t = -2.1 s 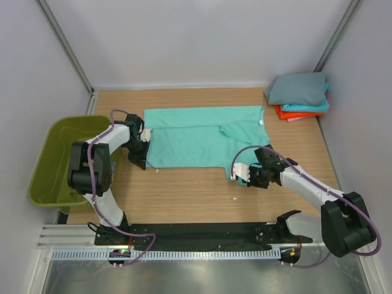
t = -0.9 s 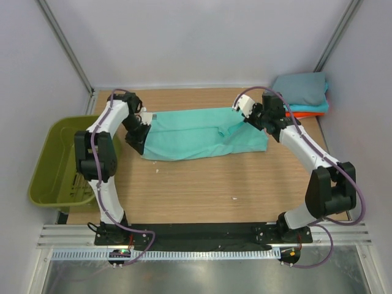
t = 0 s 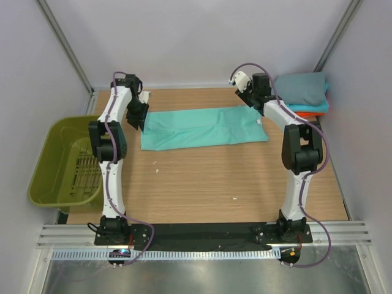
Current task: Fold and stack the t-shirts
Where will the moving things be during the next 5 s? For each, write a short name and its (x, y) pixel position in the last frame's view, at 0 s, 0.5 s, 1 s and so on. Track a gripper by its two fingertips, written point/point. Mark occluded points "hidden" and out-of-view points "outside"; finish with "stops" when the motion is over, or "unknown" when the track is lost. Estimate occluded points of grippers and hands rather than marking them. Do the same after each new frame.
mint green t-shirt: (205, 127) (205, 127) (205, 127) (200, 127) (197, 127) (197, 127) (197, 127) (198, 127) (202, 128) stops
robot's left gripper: (139, 130)/(144, 130) (143, 132)/(151, 133) (148, 134)/(150, 134) (144, 129)/(144, 129) (133, 123)/(139, 124) (134, 115)/(151, 120) (145, 133)/(162, 137) (149, 138)/(166, 142) (161, 154)/(177, 163) (164, 138)/(177, 153) (152, 138)/(164, 154)
robot's right gripper: (247, 98)/(252, 92) (245, 103)/(251, 97) (243, 112)/(249, 107) (243, 116)/(249, 112) (243, 121)/(249, 116) (242, 112)/(249, 108) (232, 114)/(239, 111) (232, 122)/(238, 119) (230, 104)/(238, 101) (241, 91)/(251, 90) (241, 121)/(250, 122)

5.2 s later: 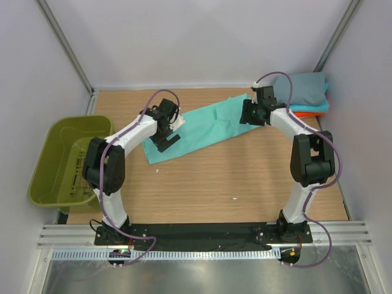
mint green t-shirt: (204, 129) (204, 128) (201, 127) (198, 126) (198, 126) (198, 126) (199, 127) (200, 131) (201, 136) (198, 137) (196, 138)
robot's left gripper: (147, 134)/(160, 149) (144, 133)/(155, 148) (145, 138)/(155, 152) (159, 146)/(167, 163) (163, 143)/(171, 157) (163, 164)/(171, 175) (168, 172)/(171, 177) (185, 174)/(185, 174) (202, 191)/(202, 191) (213, 195)/(213, 195) (192, 173)/(196, 184)
robot's right gripper: (241, 122)/(251, 123) (243, 124)/(253, 125) (239, 120)/(249, 122) (236, 108)/(245, 109) (238, 111)/(248, 111) (238, 110)/(248, 110) (238, 110)/(248, 110) (236, 112)/(246, 112) (225, 110)/(236, 109) (220, 108)/(231, 107) (221, 109)/(231, 108)

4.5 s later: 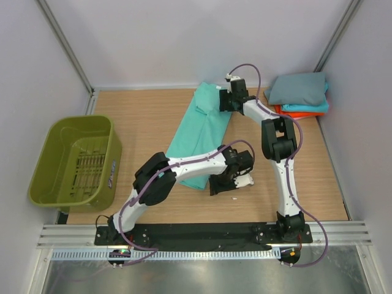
mint green t-shirt: (198, 137) (196, 138) (196, 138) (197, 140) (201, 146) (204, 145) stops
robot's left gripper: (213, 195)/(213, 195) (188, 168)/(192, 179) (180, 162)/(185, 172) (183, 169)/(188, 178) (196, 179)/(200, 189) (199, 178)/(203, 187) (205, 177)/(209, 187) (209, 156)/(217, 177) (176, 152)/(193, 158) (172, 189)/(184, 183) (174, 194)/(184, 187)
robot's right gripper: (220, 108)/(231, 107) (221, 110)/(232, 109) (224, 110)/(235, 108) (221, 110)/(232, 108) (218, 109)/(229, 107) (216, 109)/(227, 107) (216, 109)/(228, 107) (235, 96)/(248, 95) (238, 142)/(248, 149) (232, 182)/(242, 190) (227, 188)/(236, 194)

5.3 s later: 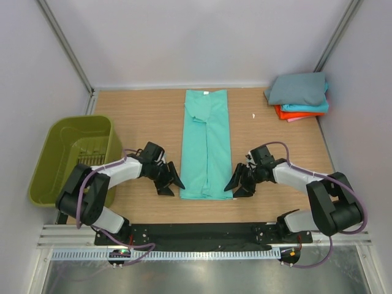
mint green t-shirt: (206, 145) (206, 145) (207, 143) (207, 130) (207, 122) (208, 114) (208, 113) (208, 113) (208, 113) (208, 113) (210, 117)
robot's left gripper: (175, 194)/(184, 188) (178, 195)/(185, 190) (183, 194)/(183, 194) (186, 158)/(186, 158) (188, 127)/(188, 127) (189, 117)/(189, 117) (177, 114)/(188, 109) (180, 146)/(189, 139) (184, 144)/(193, 137) (189, 142)/(191, 140) (189, 139)/(189, 139)
robot's right gripper: (225, 190)/(233, 196) (223, 194)/(228, 197) (226, 196)/(226, 196) (224, 160)/(224, 160) (227, 128)/(227, 128) (222, 119)/(222, 119) (221, 109)/(227, 113) (230, 135)/(236, 140) (230, 137)/(234, 142) (229, 139)/(231, 141) (232, 139)/(232, 139)

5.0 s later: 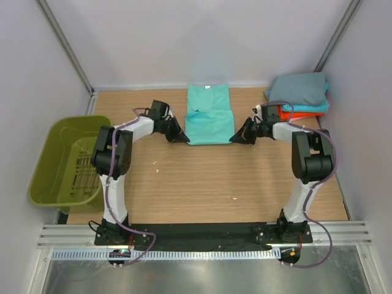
mint green t-shirt: (209, 116) (211, 125) (211, 118) (210, 112) (210, 108) (209, 108) (207, 109) (209, 110) (245, 102) (270, 90) (289, 85)
robot's left gripper: (189, 141)/(189, 141) (190, 134)/(190, 134) (193, 104)/(193, 104) (182, 99)/(195, 93) (200, 110)/(211, 107) (199, 117)/(210, 114) (195, 116)/(206, 113) (188, 117)/(200, 115) (170, 118)/(182, 121) (169, 131)/(181, 134) (168, 130)/(180, 133)
robot's right gripper: (231, 141)/(231, 141) (235, 142)/(235, 142) (230, 102)/(230, 102) (229, 97)/(236, 102) (239, 97)/(246, 101) (231, 100)/(236, 105) (215, 106)/(219, 109) (219, 111)/(220, 111) (257, 95)/(257, 95) (274, 81)/(275, 81) (302, 74)/(303, 74)

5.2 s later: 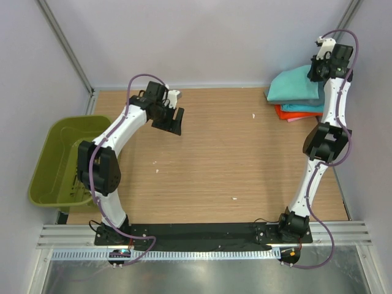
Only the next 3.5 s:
robot's left gripper: (168, 130)/(180, 134) (171, 131)/(183, 136) (172, 132)/(185, 137) (168, 132)/(181, 138) (166, 132)/(180, 138) (165, 132)/(179, 137) (163, 135)/(177, 140) (158, 132)/(173, 137)
robot's right gripper: (310, 74)/(310, 74) (310, 74)/(321, 72) (303, 45)/(324, 41) (262, 79)/(276, 77) (254, 86)/(268, 84) (254, 96)/(268, 92) (264, 107)/(279, 101) (272, 97)/(290, 91)

